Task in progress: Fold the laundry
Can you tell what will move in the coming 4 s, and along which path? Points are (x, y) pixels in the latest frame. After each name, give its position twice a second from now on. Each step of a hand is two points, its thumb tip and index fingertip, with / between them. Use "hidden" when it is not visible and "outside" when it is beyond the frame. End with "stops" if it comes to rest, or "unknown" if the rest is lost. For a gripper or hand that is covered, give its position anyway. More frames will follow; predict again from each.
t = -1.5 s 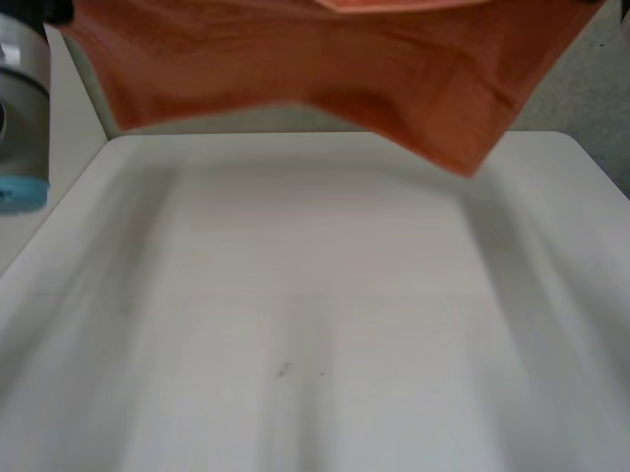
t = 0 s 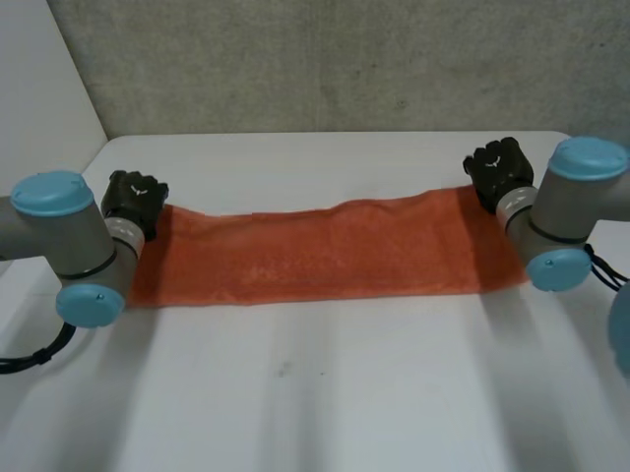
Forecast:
orange towel: (333, 252) (333, 257) (345, 259) (401, 266) (384, 270) (343, 277) (333, 278) (325, 278) (327, 278)
left robot hand: (161, 207)/(164, 195) (162, 249)/(180, 171) (173, 262)/(187, 177) (171, 268)/(184, 182) (174, 271)/(189, 186) (180, 275)/(197, 188) (195, 269)/(213, 181) (254, 261)/(266, 171) (295, 320)/(296, 243)
right robot hand: (478, 190)/(469, 169) (492, 227)/(484, 160) (532, 278)/(519, 239) (581, 237)/(564, 201) (434, 227)/(405, 182) (398, 273)/(372, 216) (363, 225)/(343, 185) (370, 263)/(342, 180) (367, 303)/(348, 234)

